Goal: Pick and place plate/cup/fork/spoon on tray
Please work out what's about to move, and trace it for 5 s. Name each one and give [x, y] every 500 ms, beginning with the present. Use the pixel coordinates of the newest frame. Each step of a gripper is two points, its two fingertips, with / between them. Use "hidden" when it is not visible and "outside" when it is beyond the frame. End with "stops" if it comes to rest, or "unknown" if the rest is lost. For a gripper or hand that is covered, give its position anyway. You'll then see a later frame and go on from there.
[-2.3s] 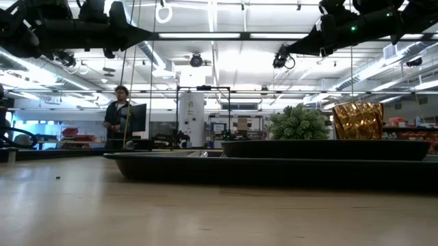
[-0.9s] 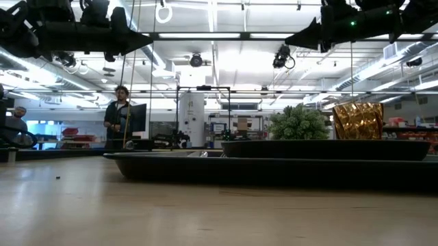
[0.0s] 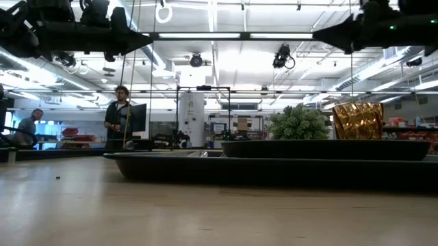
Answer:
robot's left gripper: [152, 40]/[152, 40] [152, 40]/[152, 40] [152, 40]/[152, 40] [152, 40]/[152, 40] [152, 40]/[152, 40] [151, 38]/[151, 38] [154, 37]/[154, 37] [155, 35]/[155, 35] [155, 36]/[155, 35] [150, 24]/[150, 24] [126, 22]/[126, 21]
robot's right gripper: [311, 35]/[311, 36] [318, 42]/[318, 43] [319, 51]/[319, 52] [325, 60]/[325, 61] [325, 63]/[325, 63] [326, 63]/[326, 64] [327, 66]/[326, 66] [327, 69]/[327, 69] [327, 69]/[327, 69] [327, 70]/[327, 70] [333, 51]/[332, 53]

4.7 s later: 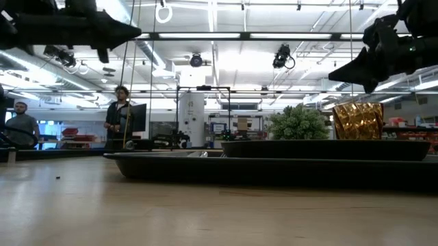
robot's left gripper: [142, 30]/[142, 30] [120, 12]/[119, 12] [120, 13]/[120, 12] [119, 11]/[119, 11] [128, 20]/[128, 20] [124, 30]/[124, 30] [118, 44]/[118, 44] [120, 57]/[120, 57] [107, 39]/[107, 38] [113, 59]/[113, 59] [114, 61]/[114, 60]
robot's right gripper: [328, 76]/[328, 77] [340, 29]/[339, 31] [353, 9]/[351, 11] outside [365, 7]/[363, 10] [350, 33]/[348, 35] [350, 33]/[349, 35] [350, 28]/[349, 30] [351, 23]/[349, 25] [350, 29]/[348, 31] [346, 46]/[345, 47]

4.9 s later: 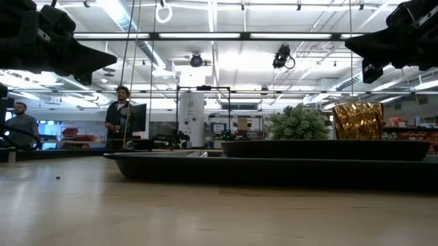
robot's left gripper: [114, 61]/[114, 60] [115, 59]/[115, 59] [115, 57]/[115, 57] [115, 52]/[115, 51] [115, 52]/[115, 52] [116, 41]/[115, 40] [117, 56]/[117, 56] [116, 60]/[116, 60] [116, 53]/[116, 52] [116, 54]/[116, 53] [116, 59]/[116, 58]
robot's right gripper: [346, 43]/[345, 44] [346, 59]/[345, 60] [344, 59]/[343, 61] [344, 55]/[343, 56] [343, 51]/[342, 53] [340, 41]/[340, 42] [337, 49]/[337, 50] [340, 53]/[340, 53] [342, 66]/[342, 67] [340, 71]/[340, 71] [334, 78]/[333, 79]

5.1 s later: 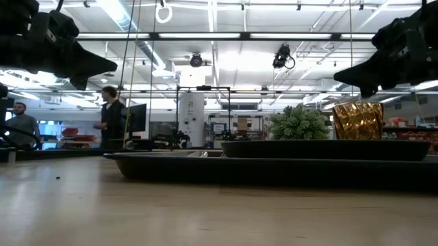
robot's left gripper: [115, 64]/[115, 64] [115, 69]/[114, 69] [118, 55]/[118, 55] [101, 33]/[101, 33] [102, 39]/[102, 39] [105, 45]/[105, 45] stops

